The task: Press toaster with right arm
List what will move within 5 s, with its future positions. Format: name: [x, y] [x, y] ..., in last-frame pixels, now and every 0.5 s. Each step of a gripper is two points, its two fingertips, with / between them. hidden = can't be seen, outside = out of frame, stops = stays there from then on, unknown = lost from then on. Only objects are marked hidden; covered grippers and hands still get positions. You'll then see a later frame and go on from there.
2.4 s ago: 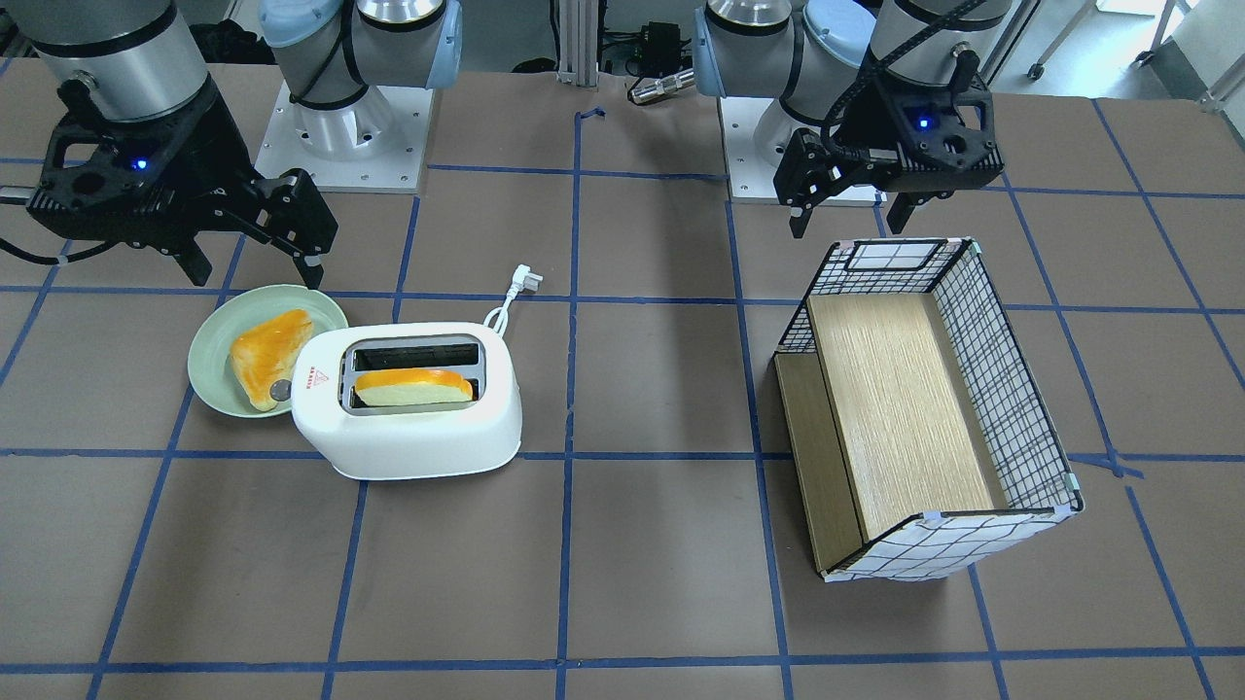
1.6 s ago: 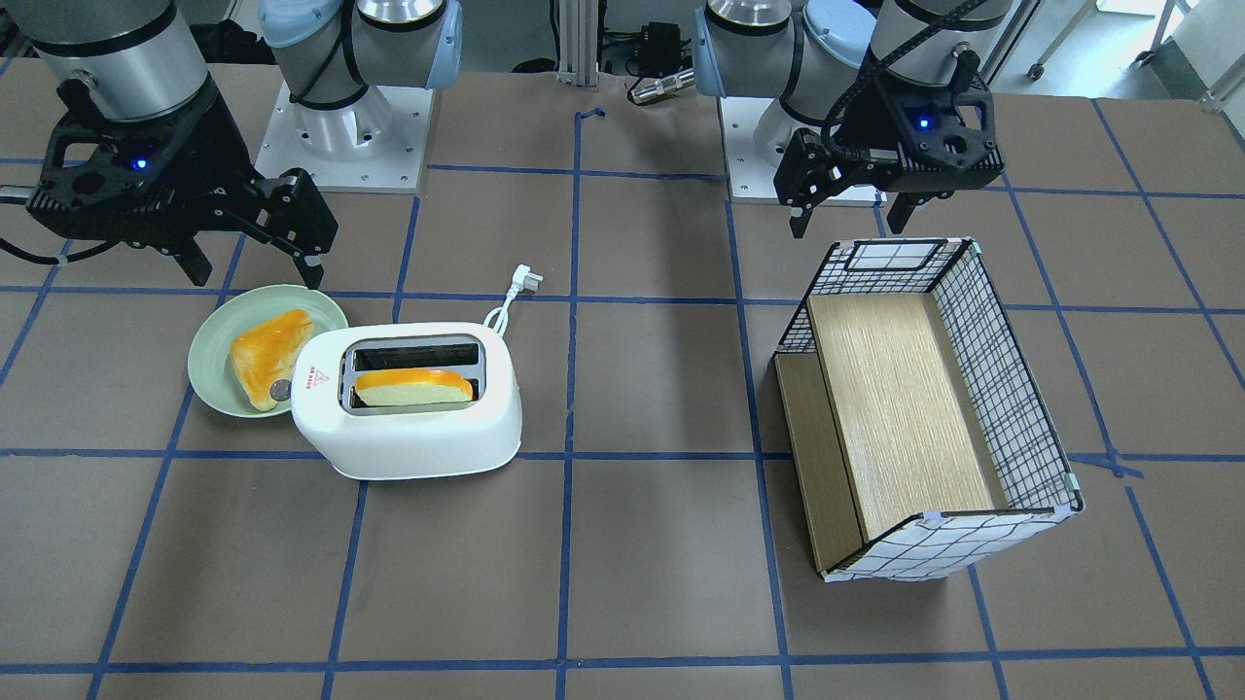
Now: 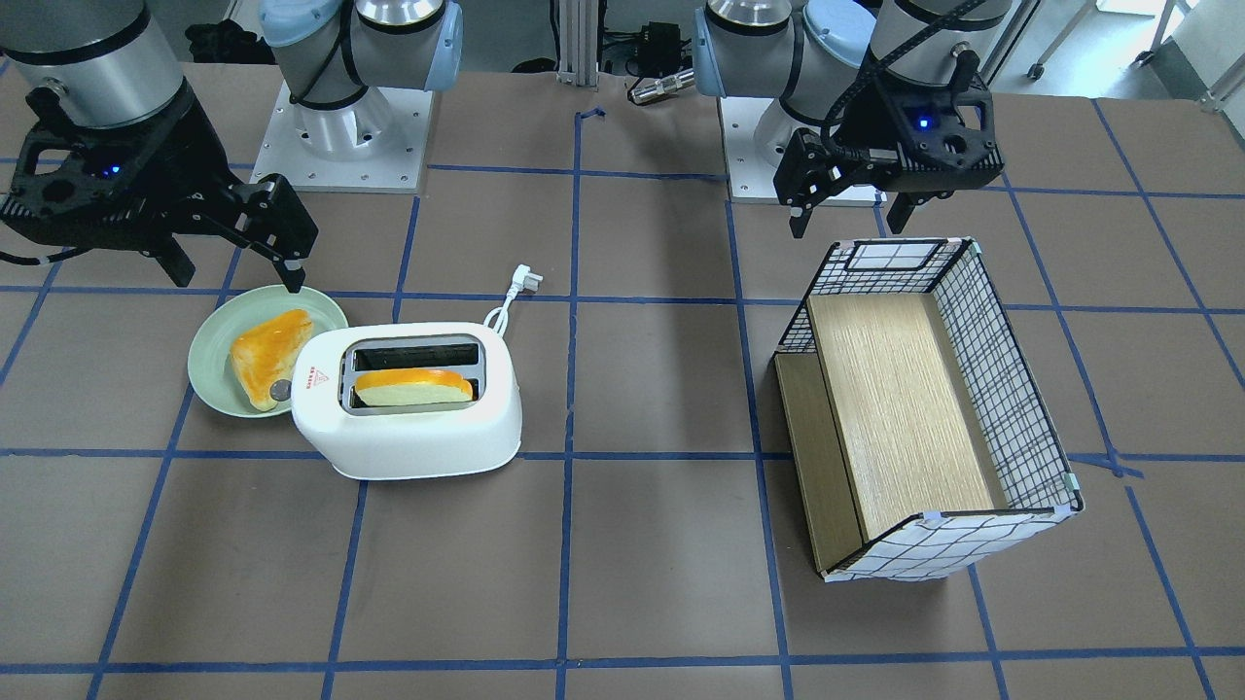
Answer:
robot's right gripper: [294, 285]/[191, 280] [241, 284]/[147, 291] [233, 314]/[203, 319] [270, 340]/[269, 340] [240, 360]/[239, 360] [248, 374]/[248, 374] [274, 374]/[274, 374] [280, 383]/[279, 383] [285, 387]/[284, 387] stops

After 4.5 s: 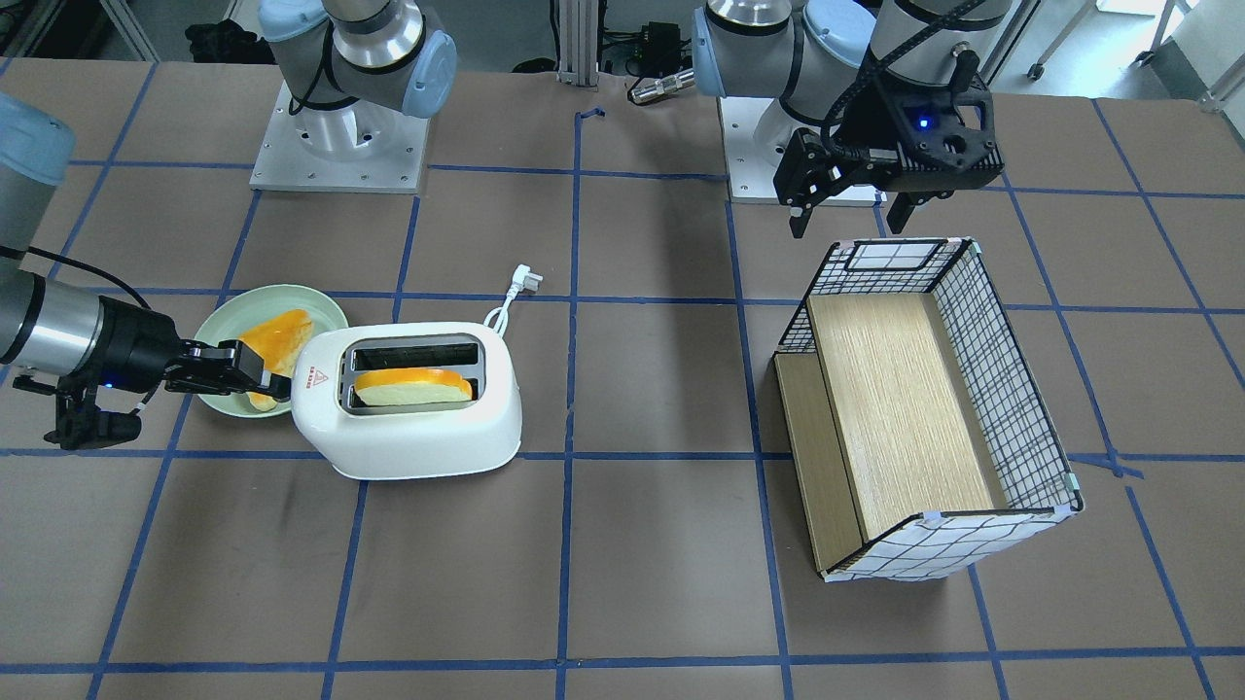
robot's right gripper: [289, 388]/[288, 388] [286, 393]/[286, 393] [283, 398]/[283, 398] [280, 398]/[279, 398] [277, 395]/[276, 395] [260, 391]/[260, 391] [180, 359]/[179, 359] [129, 309]/[107, 308] [115, 276]/[40, 268] [190, 260]/[99, 239] [275, 256]/[186, 230]

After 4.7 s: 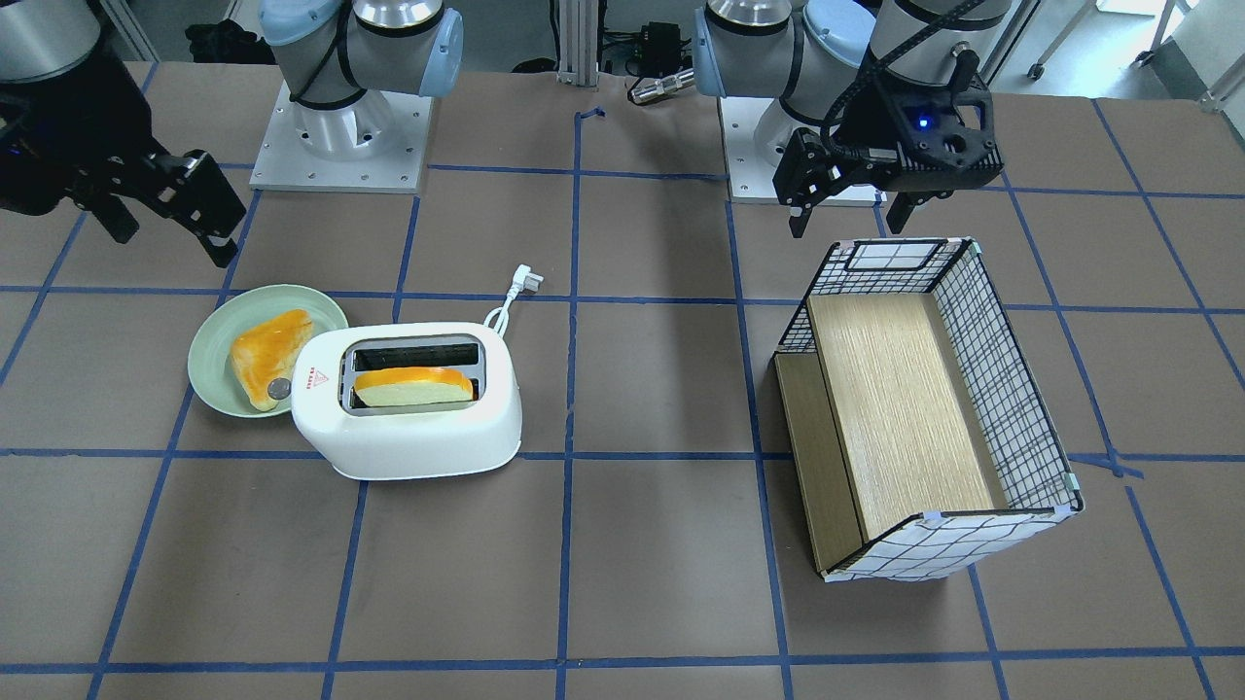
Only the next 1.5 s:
robot's right gripper: [223, 260]/[131, 237] [297, 253]/[207, 227] [325, 256]/[227, 245] [330, 253]/[225, 253]

